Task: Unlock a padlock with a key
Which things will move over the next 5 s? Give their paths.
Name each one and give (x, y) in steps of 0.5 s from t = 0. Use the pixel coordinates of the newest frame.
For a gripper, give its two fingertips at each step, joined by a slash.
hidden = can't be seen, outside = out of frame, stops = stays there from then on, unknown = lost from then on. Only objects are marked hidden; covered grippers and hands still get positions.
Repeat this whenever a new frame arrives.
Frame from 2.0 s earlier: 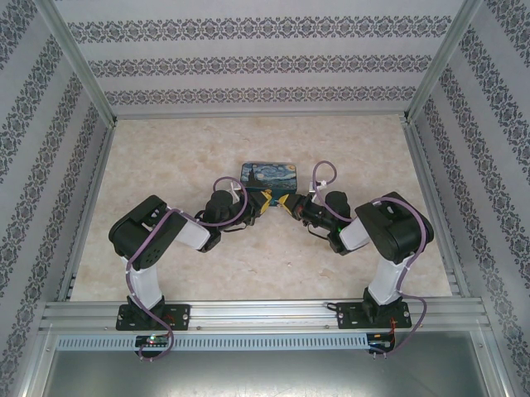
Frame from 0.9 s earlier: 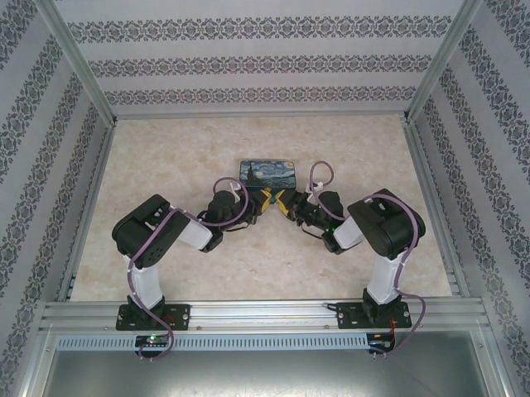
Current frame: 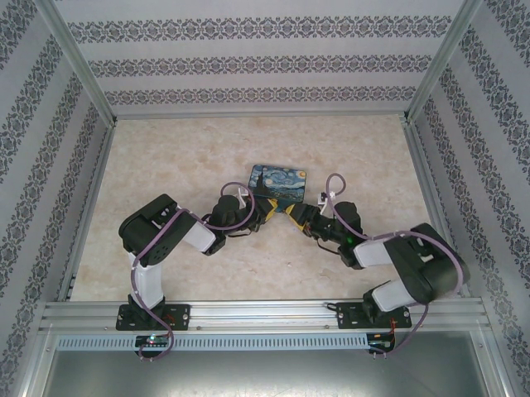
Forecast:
robot's right gripper: (287, 208)/(291, 214) (287, 210)/(298, 208) (285, 226)/(293, 222) (279, 222)/(287, 217) (283, 218)/(284, 218) (278, 214)/(287, 209) (280, 223)/(289, 217) (280, 218)/(287, 213) (282, 214)/(283, 214) (276, 213)/(283, 211) (277, 215)/(284, 212)

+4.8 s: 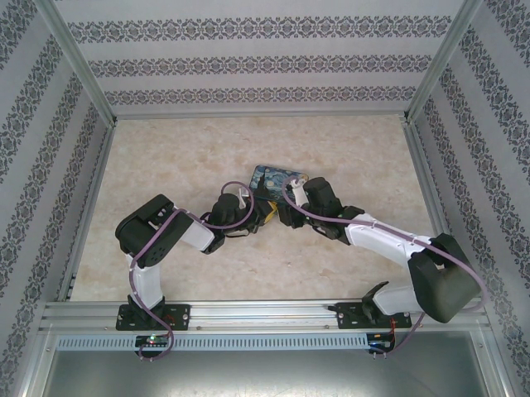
Starry Night tin box: (278, 189) (278, 189) (277, 188) (276, 188) (277, 188) (277, 190) (275, 190) (271, 188) (268, 186) stops
robot's left gripper: (276, 206)/(276, 205) (276, 206)/(276, 205) (275, 207)/(276, 206) (274, 206)/(274, 205) (275, 205)/(275, 205) (275, 210)/(275, 209) (269, 214)/(275, 208) (260, 215)/(271, 204) (248, 204)/(262, 194) stops
robot's right gripper: (279, 210)/(286, 207) (277, 221)/(283, 216) (279, 216)/(284, 211) (279, 213)/(279, 213) (278, 209)/(279, 209) (276, 213)/(284, 212) (275, 207)/(284, 207) (278, 203)/(287, 205) (276, 204)/(285, 205) (273, 212)/(281, 212) (274, 212)/(275, 212)

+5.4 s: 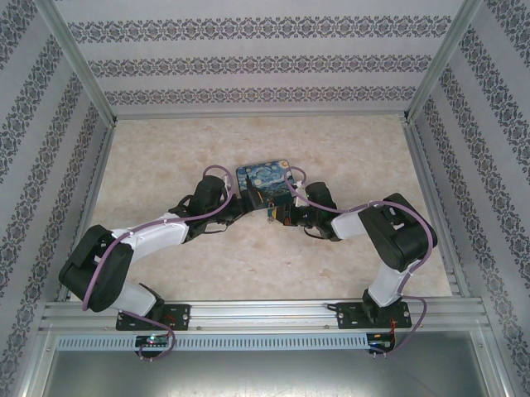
small blue padlock: (272, 212) (274, 211) (276, 209) (278, 208) (280, 205) (282, 201) (284, 199) stops
small metal key: (270, 220) (271, 220) (273, 219) (274, 218) (276, 213) (279, 208) (282, 207) stops
robot's left gripper: (246, 207)/(261, 196) (234, 198)/(254, 190) (230, 192)/(252, 187) (234, 194)/(256, 192) (235, 193)/(258, 191) (237, 192)/(260, 191) stops
robot's right gripper: (274, 212)/(274, 212) (276, 212)/(276, 212) (279, 210)/(279, 210) (281, 209)/(281, 209) (284, 205)/(284, 206) (286, 201)/(286, 201) (299, 193)/(300, 193) (303, 198)/(304, 200) (289, 198)/(292, 203) stops

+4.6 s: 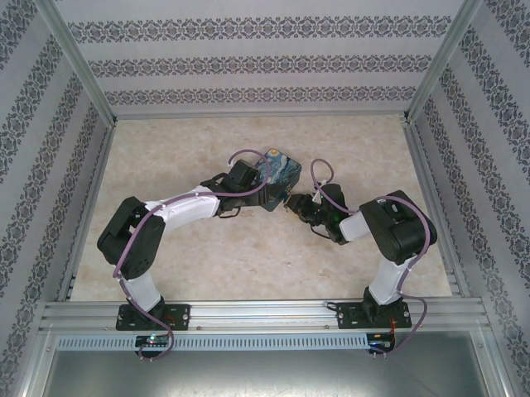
small blue padlock: (287, 198) (286, 196) (285, 195) (285, 194) (286, 193) (286, 192) (287, 192) (289, 191) (298, 192) (307, 193) (314, 203)
small metal key: (287, 208) (285, 206) (285, 204) (286, 202) (287, 201) (287, 201) (287, 202) (289, 202) (295, 201) (301, 199) (306, 208)
robot's right gripper: (286, 200)/(290, 203) (285, 198)/(288, 201) (287, 197)/(288, 197) (291, 196)/(291, 196) (295, 192)/(297, 194) (290, 191)/(296, 197) (284, 190)/(290, 196) (285, 191)/(290, 195) (287, 190)/(288, 191) (305, 188)/(305, 188) (316, 213)/(316, 213)

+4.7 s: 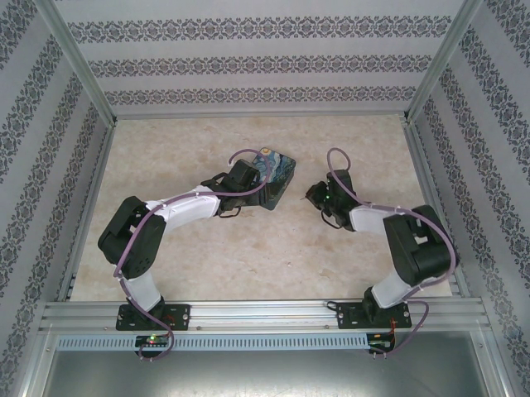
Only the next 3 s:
small blue padlock: (311, 194) (316, 209) (320, 225) stops
small metal key: (303, 198) (308, 214) (314, 229) stops
robot's left gripper: (242, 192)/(264, 190) (245, 197)/(267, 196) (235, 189)/(261, 188) (151, 181)/(184, 175) (134, 193)/(164, 185) (149, 190)/(178, 186) (156, 183)/(184, 182)
robot's right gripper: (310, 191)/(311, 191) (318, 221)/(321, 225) (332, 202)/(348, 220) (349, 174)/(372, 191) (361, 182)/(391, 192) (354, 185)/(384, 190) (346, 178)/(374, 179)

